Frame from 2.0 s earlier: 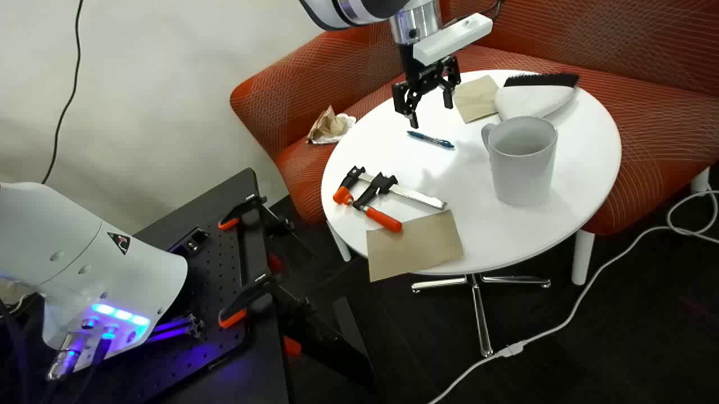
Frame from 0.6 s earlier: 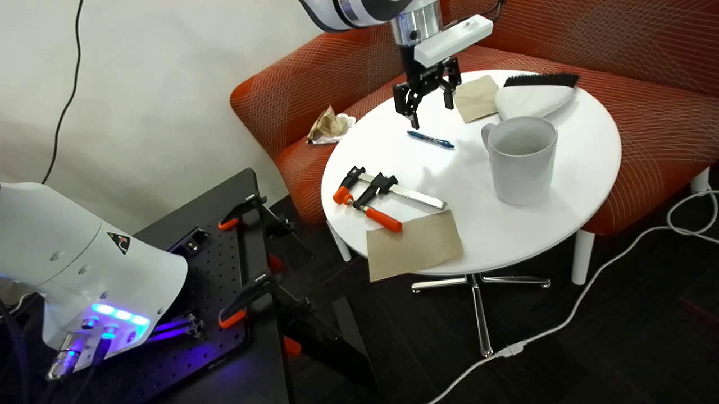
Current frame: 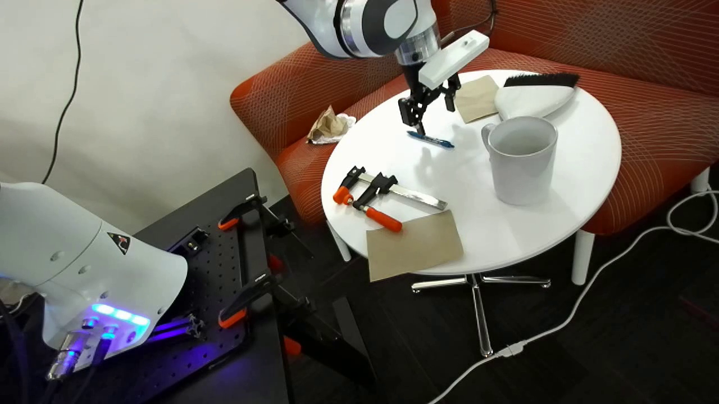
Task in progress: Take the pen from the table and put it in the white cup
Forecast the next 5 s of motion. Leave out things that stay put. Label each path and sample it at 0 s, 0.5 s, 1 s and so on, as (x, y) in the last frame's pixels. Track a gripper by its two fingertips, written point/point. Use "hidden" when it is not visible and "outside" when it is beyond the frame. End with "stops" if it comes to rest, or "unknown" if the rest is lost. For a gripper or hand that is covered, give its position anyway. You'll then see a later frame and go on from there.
blue pen: (430, 139) (431, 137) (433, 136) (440, 129) (434, 109) (418, 76) (403, 36) (401, 14) (368, 24) (367, 36) (366, 49)
gripper: (449, 110)/(423, 133) (441, 119)/(416, 141) (437, 122)/(425, 134) (432, 124)/(429, 127) (427, 101)/(423, 105) (411, 71)/(407, 75) (405, 25)/(399, 30) outside (385, 7)/(378, 10) (383, 40)/(376, 41) (384, 38)/(377, 39)

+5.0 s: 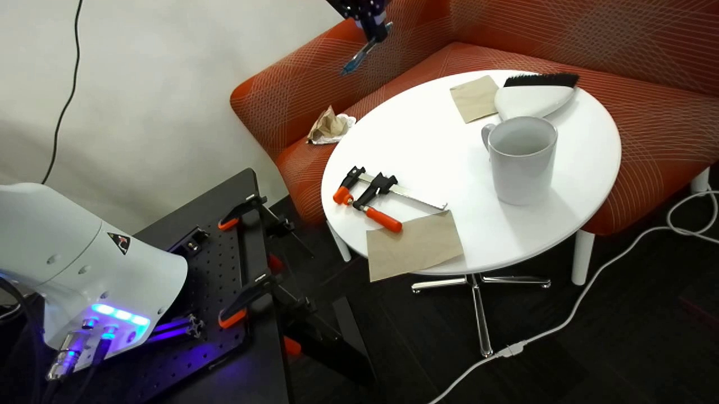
blue pen: (366, 49) (403, 42) (439, 35) (467, 38) (499, 33) (509, 41) (511, 48) (528, 47) (537, 62) (539, 88) (535, 116)
gripper: (384, 38)/(377, 39) (420, 17)/(414, 18) (466, 13)/(462, 14) (488, 20)/(485, 20) (520, 10)/(520, 9) (523, 24)/(526, 21) (519, 37)/(523, 35) (533, 37)/(538, 34) (541, 54)/(547, 49) (543, 78)/(548, 74) (528, 114)/(534, 110)

